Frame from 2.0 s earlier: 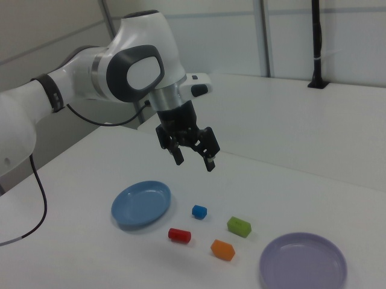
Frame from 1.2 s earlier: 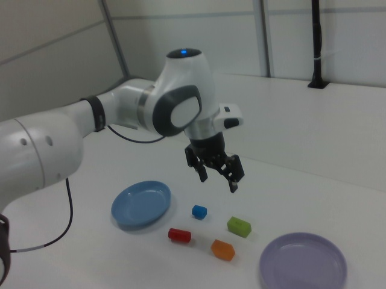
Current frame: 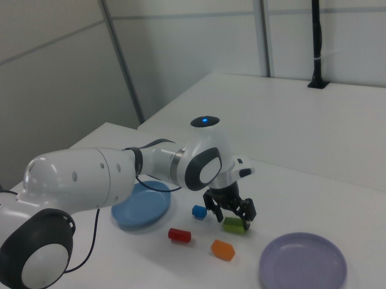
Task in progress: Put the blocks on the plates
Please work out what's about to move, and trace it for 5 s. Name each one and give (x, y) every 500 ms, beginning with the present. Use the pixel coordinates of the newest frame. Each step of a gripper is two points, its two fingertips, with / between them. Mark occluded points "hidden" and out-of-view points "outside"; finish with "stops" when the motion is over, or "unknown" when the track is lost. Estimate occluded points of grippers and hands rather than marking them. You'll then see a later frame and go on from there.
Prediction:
green block: (235, 226) (204, 209) (173, 192) (154, 186) (150, 195) (146, 205) stops
gripper: (247, 227)/(222, 221) (248, 224)/(229, 219) (211, 195)/(194, 190) (154, 190)/(140, 187) (154, 200)/(140, 198) (158, 192)/(139, 189) (196, 196)/(174, 188) (221, 229)/(194, 222) (231, 244)/(204, 236) (236, 254)/(215, 247) (233, 250)/(216, 245)

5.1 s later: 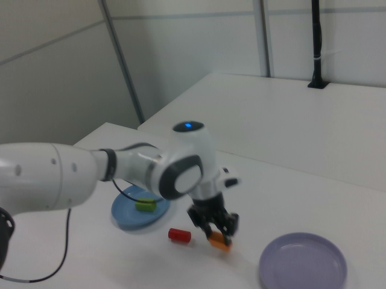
orange block: (220, 241) (161, 203) (140, 206) (136, 213) (136, 213) (136, 213) (136, 213) (136, 213) hidden hidden hidden
blue block: hidden (200, 212) (200, 212) (200, 212) (200, 212) (200, 212) (202, 212) (215, 216) (258, 236) (300, 257) (303, 261)
gripper: (229, 244)/(212, 240) (167, 198)/(152, 196) (139, 208)/(126, 208) (145, 204)/(125, 202) (187, 203)/(166, 198) (209, 219)/(187, 213) (208, 211)/(195, 207) (221, 212)/(211, 209) (276, 220)/(266, 214) (317, 256)/(304, 249) (314, 261)/(300, 253)

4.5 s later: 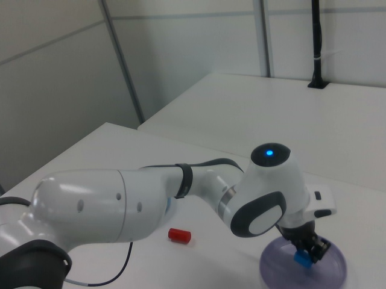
red cylinder block: (180, 235) (180, 235) (180, 235) (179, 236) (178, 238) (177, 240) (179, 237) (183, 233) (211, 242) (253, 258) (286, 271)
gripper: (316, 258)/(303, 250) (314, 260)/(300, 252) (273, 228)/(245, 214) (222, 238)/(196, 229) (198, 233)/(173, 227) (196, 237)/(169, 234) (194, 243)/(167, 242) (190, 245)/(170, 244) (237, 222)/(216, 219) (294, 276)/(269, 268) (300, 284)/(276, 275)

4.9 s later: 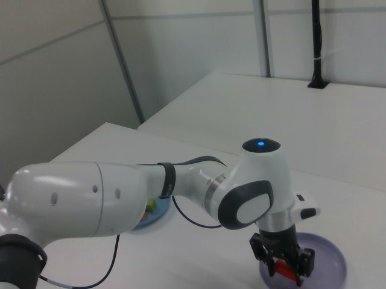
red cylinder block: (286, 270) (285, 275) (284, 279) stops
gripper: (299, 283)/(275, 274) (304, 270)/(272, 258) (243, 212)/(216, 199) (187, 188)/(164, 179) (176, 177)/(153, 168) (179, 176)/(156, 166) (179, 171)/(156, 162) (180, 162)/(156, 153) (179, 161)/(154, 152) (178, 165)/(153, 156) unknown

